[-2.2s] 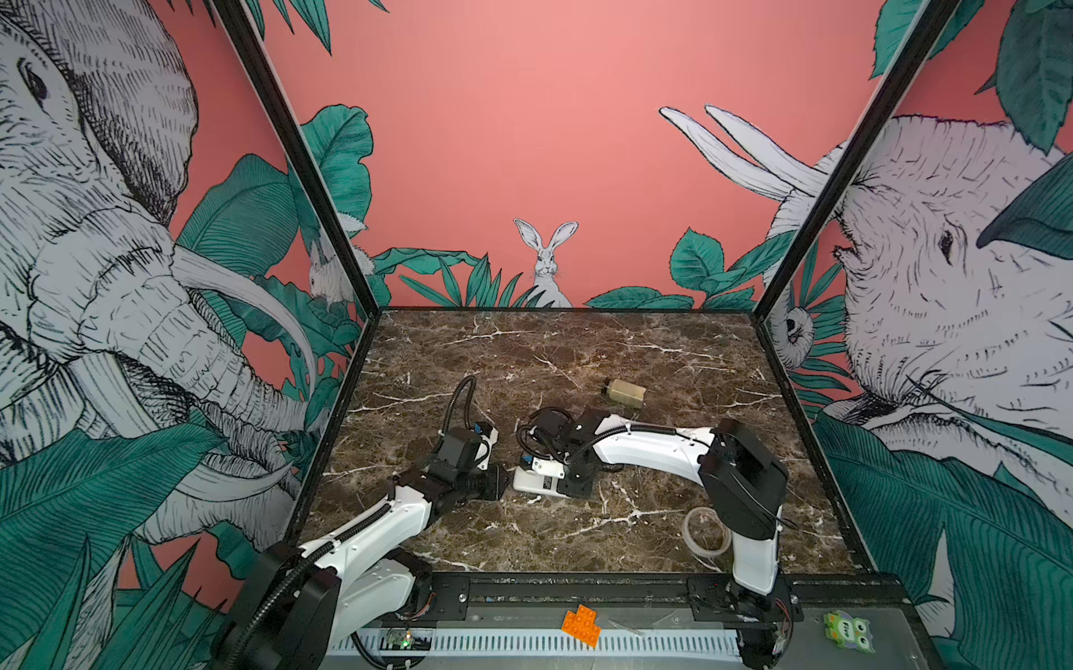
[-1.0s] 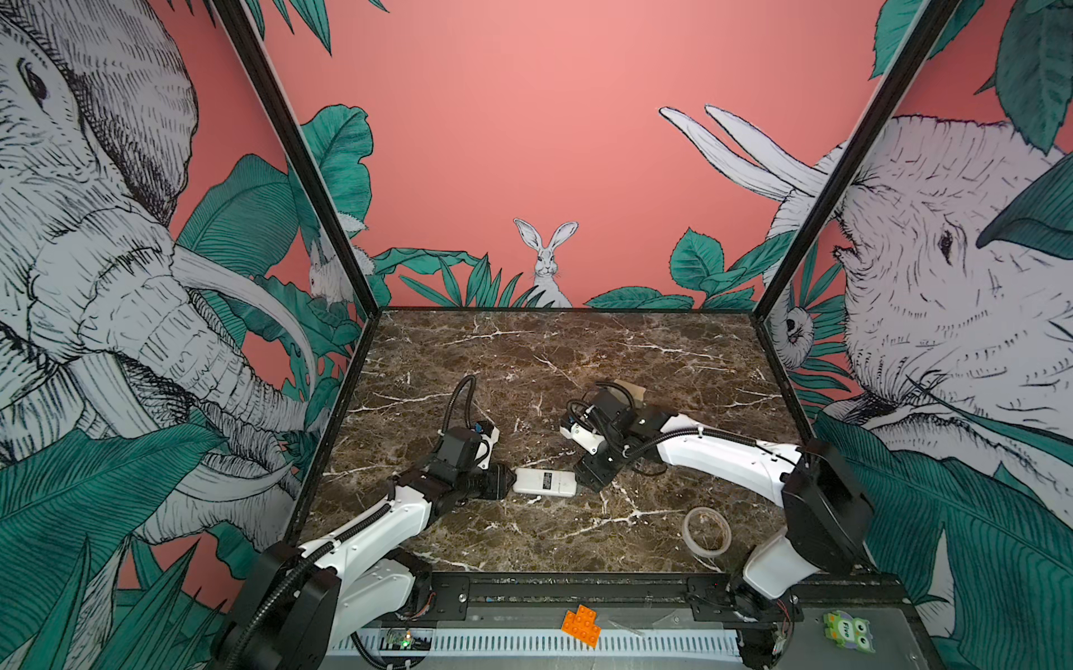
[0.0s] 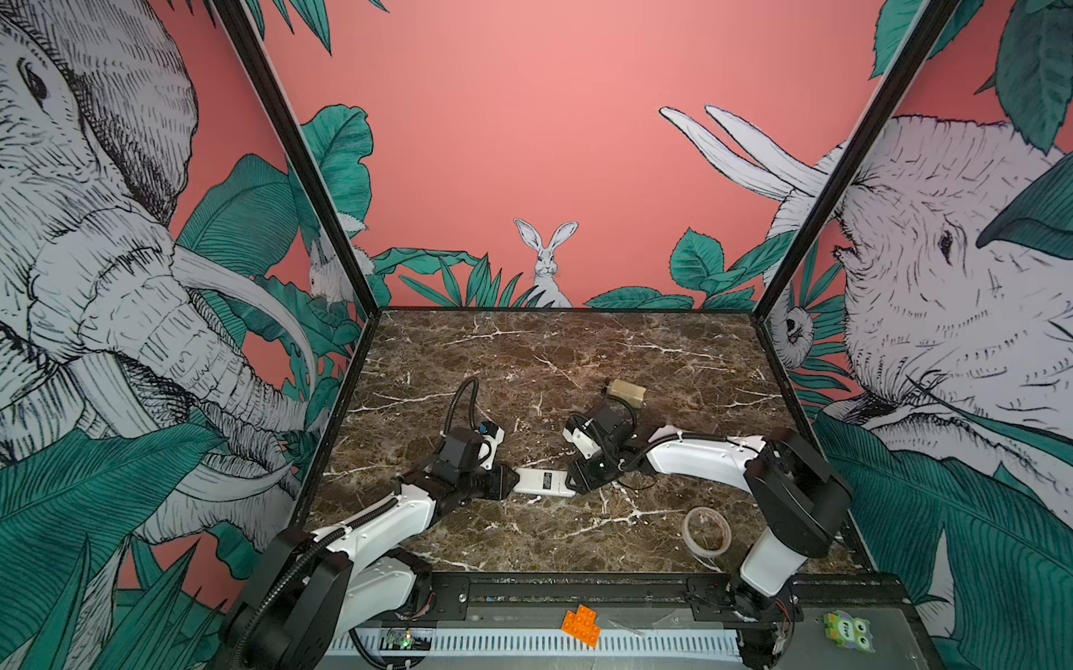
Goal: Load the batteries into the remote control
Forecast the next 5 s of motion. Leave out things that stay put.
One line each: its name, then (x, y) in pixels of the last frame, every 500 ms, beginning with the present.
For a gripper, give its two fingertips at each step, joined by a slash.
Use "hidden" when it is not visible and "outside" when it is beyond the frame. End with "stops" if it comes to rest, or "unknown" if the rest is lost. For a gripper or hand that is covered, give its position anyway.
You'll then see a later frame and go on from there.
robot's left gripper: (504, 476)/(517, 477) (505, 477)/(517, 478) (507, 477)/(518, 478) (513, 481)/(522, 481) (515, 479)/(522, 479) (515, 485)/(521, 485) (516, 488)/(521, 488) (522, 495)/(527, 495) stops

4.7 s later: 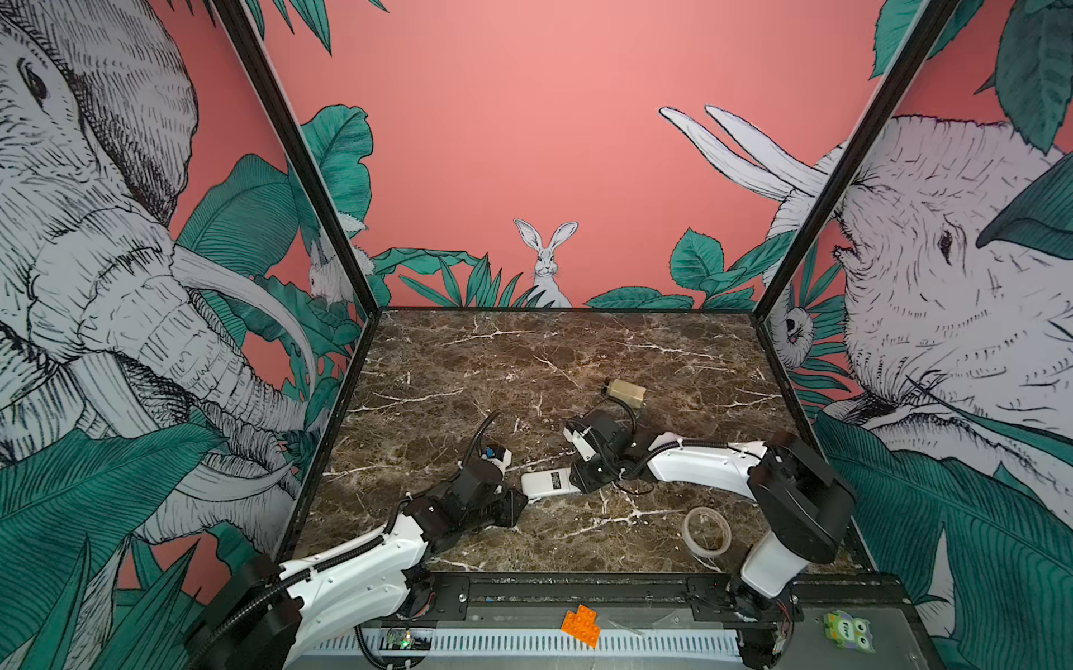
white remote control with red button face: (552, 482) (552, 482) (552, 482) (551, 482) (550, 482) (550, 482) (551, 481) (554, 478) (559, 457) (558, 443) (556, 442)
robot's left gripper: (515, 498)/(525, 499) (522, 498)/(531, 498) (524, 500)/(530, 500) (518, 494)/(528, 495) (496, 487)/(522, 488) (484, 487)/(517, 487) (485, 486)/(519, 487) (489, 474)/(522, 477) (507, 459)/(537, 468) (529, 434)/(553, 454) (540, 426)/(561, 451)
robot's right gripper: (571, 481)/(582, 476) (571, 480)/(580, 476) (570, 479)/(579, 476) (565, 486)/(585, 473) (555, 496)/(569, 466) (559, 501)/(564, 469) (560, 497)/(564, 469) (561, 491)/(564, 471) (568, 476)/(574, 459) (563, 464)/(565, 447) (563, 463)/(559, 445)

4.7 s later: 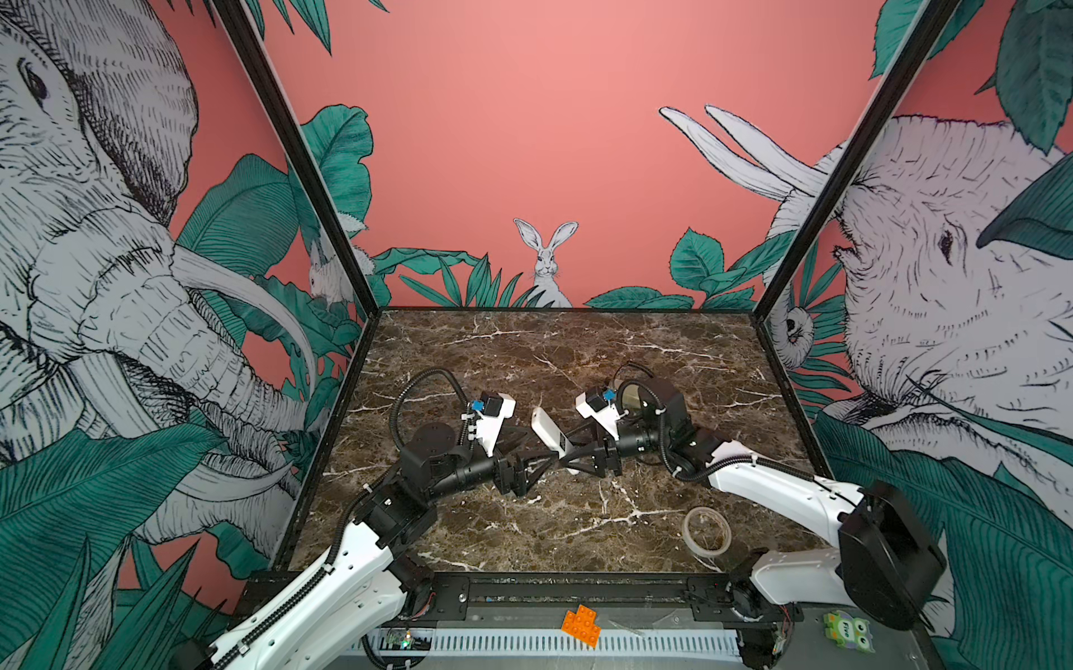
white remote control with red button face: (557, 442) (556, 441) (555, 441) (555, 441) (555, 441) (554, 440) (545, 432) (522, 439) (513, 461) (512, 468) (512, 473)
robot's left gripper: (533, 430)/(555, 452) (547, 425)/(564, 451) (554, 426)/(565, 446) (556, 427)/(565, 444) (555, 427)/(564, 443) (554, 424)/(565, 440) (541, 420)/(556, 432) (511, 422)/(531, 428) (502, 452)/(525, 455) (498, 460)/(520, 463) (500, 467)/(522, 470)
robot's right gripper: (562, 463)/(562, 445) (564, 464)/(559, 446) (564, 464)/(557, 446) (564, 466)/(557, 448) (564, 466)/(557, 448) (563, 464)/(557, 446) (563, 468)/(557, 441) (573, 468)/(582, 435) (584, 459)/(605, 429) (586, 460)/(610, 431) (588, 463)/(612, 434)

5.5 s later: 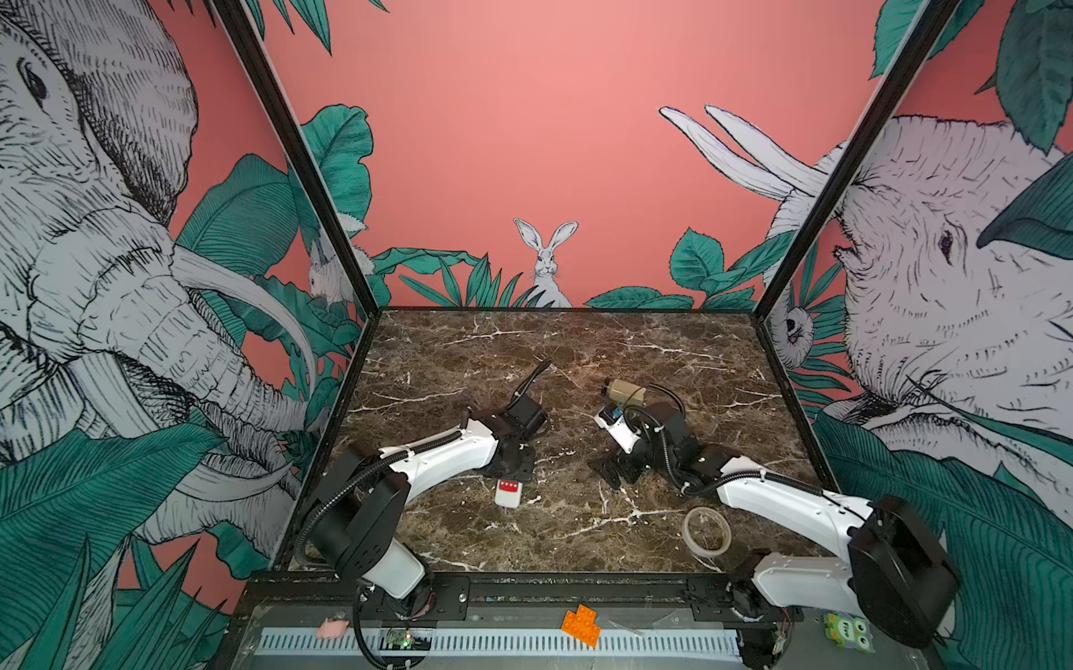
robot's left gripper: (501, 469)/(523, 472) (501, 470)/(523, 472) (502, 469)/(524, 472) (503, 469)/(524, 472) (495, 466)/(530, 470) (459, 429)/(502, 431) (391, 432)/(437, 428) (389, 433)/(432, 432) (408, 407)/(449, 409) (411, 394)/(451, 396) (405, 397)/(445, 396)
robot's right gripper: (589, 464)/(613, 435) (588, 463)/(612, 434) (589, 466)/(613, 436) (589, 465)/(613, 436) (592, 464)/(616, 434) (612, 445)/(644, 418) (680, 431)/(726, 423) (698, 445)/(744, 442) (687, 431)/(730, 428) (687, 409)/(729, 408) (693, 400)/(735, 401)

